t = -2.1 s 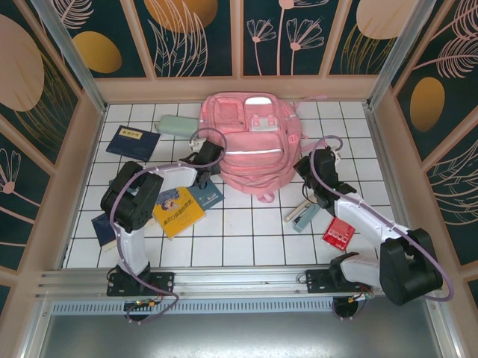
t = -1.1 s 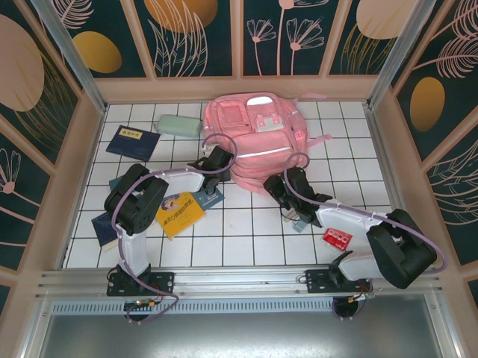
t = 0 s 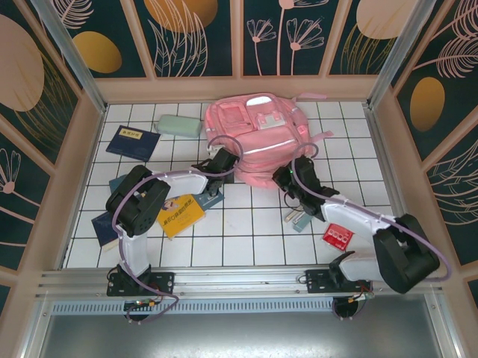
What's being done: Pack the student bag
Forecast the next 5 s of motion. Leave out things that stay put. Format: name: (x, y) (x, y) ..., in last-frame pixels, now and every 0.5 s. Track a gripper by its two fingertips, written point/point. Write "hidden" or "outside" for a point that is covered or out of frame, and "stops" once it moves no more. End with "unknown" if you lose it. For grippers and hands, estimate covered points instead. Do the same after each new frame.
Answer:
thin grey-blue notebook: (202, 190) (202, 190) (202, 190) (202, 190) (202, 190) (203, 190) (205, 187) (218, 177) stops
robot's left gripper: (220, 170)/(221, 170) (221, 162)/(221, 162) (220, 161)/(221, 161) (200, 165)/(215, 162) (175, 187)/(195, 178) (161, 215)/(177, 203) (160, 222)/(175, 209) (160, 222)/(175, 209) (159, 224)/(173, 211) (157, 233)/(171, 220) (161, 225)/(174, 214)
robot's right gripper: (278, 172)/(278, 172) (296, 171)/(296, 171) (296, 170)/(296, 170) (286, 165)/(291, 169) (261, 171)/(276, 175) (216, 184)/(225, 183) (196, 193)/(201, 193) (212, 180)/(218, 180) (194, 194)/(202, 192) (193, 202)/(200, 200) (193, 202)/(198, 201)

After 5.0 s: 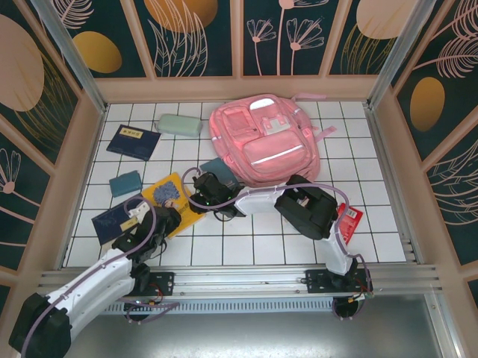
yellow book: (173, 204) (175, 196) (176, 190) (177, 191) (190, 177) (219, 163) (237, 164) (255, 165) (299, 166) (324, 176) (335, 181)
robot's left gripper: (160, 226)/(174, 214) (179, 207)/(187, 200) (181, 212)/(191, 204) (182, 216)/(185, 214) (193, 200)/(195, 199) (221, 190)/(223, 189) (238, 194)/(239, 194) (245, 192)/(247, 192) (250, 172)/(259, 173) (266, 174)/(278, 180) (276, 176)/(287, 184)
robot's right gripper: (193, 202)/(198, 201) (194, 196)/(200, 195) (193, 199)/(198, 197) (194, 201)/(201, 199) (214, 180)/(227, 178) (246, 170)/(262, 172) (254, 167)/(260, 169) (265, 166)/(266, 166) (307, 169)/(308, 170) (333, 185)/(335, 186) (340, 185)/(342, 187)

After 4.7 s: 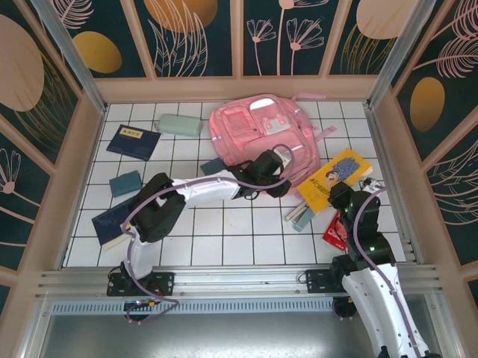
yellow book: (335, 181) (335, 182) (334, 182) (332, 183) (329, 183) (332, 183) (331, 184) (326, 184) stops
robot's left gripper: (273, 176)/(285, 184) (279, 177)/(287, 183) (285, 180)/(285, 180) (284, 167)/(284, 167) (290, 168)/(290, 168) (286, 178)/(293, 184) (291, 177)/(292, 178) (291, 162)/(292, 162) (290, 176)/(291, 177) (284, 174)/(292, 180) (276, 165)/(285, 172)
robot's right gripper: (339, 183)/(341, 185) (339, 185)/(342, 187) (338, 185)/(340, 187) (336, 185)/(338, 187) (334, 185)/(336, 187) (337, 186)/(339, 188) (337, 186)/(339, 188) (331, 185)/(333, 187) stops

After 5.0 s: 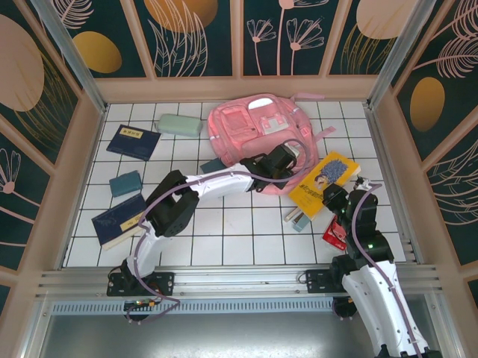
yellow book: (324, 184) (324, 184) (319, 182) (314, 179) (299, 171) hidden hidden hidden hidden hidden hidden
robot's left gripper: (277, 166)/(285, 172) (279, 165)/(285, 170) (286, 175)/(286, 176) (283, 152)/(284, 152) (282, 128)/(282, 128) (285, 120)/(286, 121) (286, 121)/(287, 121) (286, 121)/(287, 121) (280, 124)/(281, 124) (272, 136)/(275, 136) (228, 147)/(254, 148)
robot's right gripper: (330, 186)/(331, 188) (329, 186)/(331, 188) (329, 186)/(331, 188) (321, 181)/(323, 183) (310, 173)/(310, 175) (286, 147)/(286, 149) (269, 127)/(270, 129) (268, 124)/(270, 135) (280, 133)/(284, 152) (298, 152)/(308, 168) (288, 164)/(304, 173)

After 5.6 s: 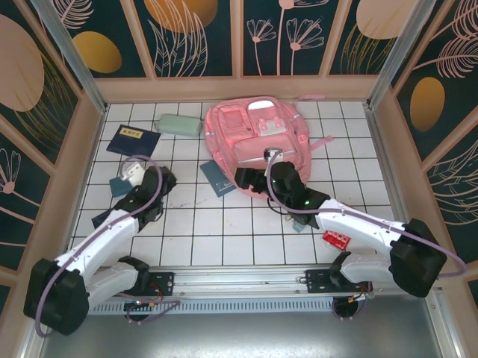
thick navy book with yellow label: (123, 222) (123, 222) (124, 220) (143, 213) (163, 206) (182, 198) (184, 197) (186, 195) (189, 196) (192, 201) (191, 202)
robot's left gripper: (142, 190)/(164, 173) (112, 219)/(127, 195) (106, 233)/(116, 208) (122, 221)/(129, 196) (160, 208)/(169, 187) (168, 196)/(182, 177) (156, 188)/(173, 170) (157, 190)/(174, 174) (175, 203)/(188, 188) (174, 209)/(189, 193) (166, 203)/(186, 189)
robot's right gripper: (239, 170)/(258, 170) (230, 174)/(250, 173) (228, 175)/(248, 174) (228, 174)/(247, 173) (226, 174)/(245, 173) (220, 185)/(228, 184) (202, 199)/(202, 199) (204, 197)/(204, 197) (212, 181)/(213, 181) (209, 186)/(220, 187) (208, 196)/(218, 199)

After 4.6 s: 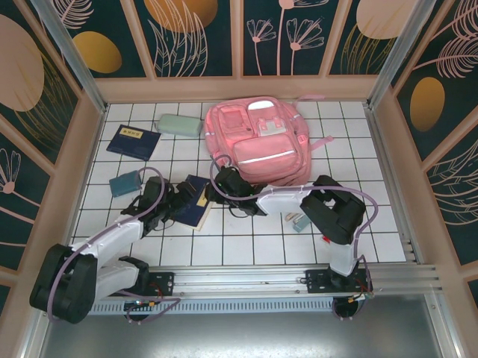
thick navy book with yellow label: (193, 202) (190, 202) (192, 201) (196, 200) (198, 200) (200, 196) (206, 186) (214, 182) (234, 175) (262, 171) (305, 171)
robot's left gripper: (173, 207)/(190, 191) (166, 205)/(186, 192) (171, 208)/(188, 194) (176, 211)/(193, 199) (185, 210)/(196, 202) (196, 202)/(198, 200) (203, 188)/(204, 188) (206, 186)/(207, 185) (204, 183)/(211, 180) (209, 175)/(220, 171) (247, 172)/(261, 176)
robot's right gripper: (209, 190)/(220, 191) (206, 195)/(216, 198) (204, 186)/(212, 188) (207, 193)/(214, 195) (209, 194)/(213, 195) (210, 194)/(220, 196) (219, 185)/(229, 188) (220, 183)/(223, 184) (231, 184)/(231, 184) (283, 168)/(284, 168) (321, 177)/(322, 177)

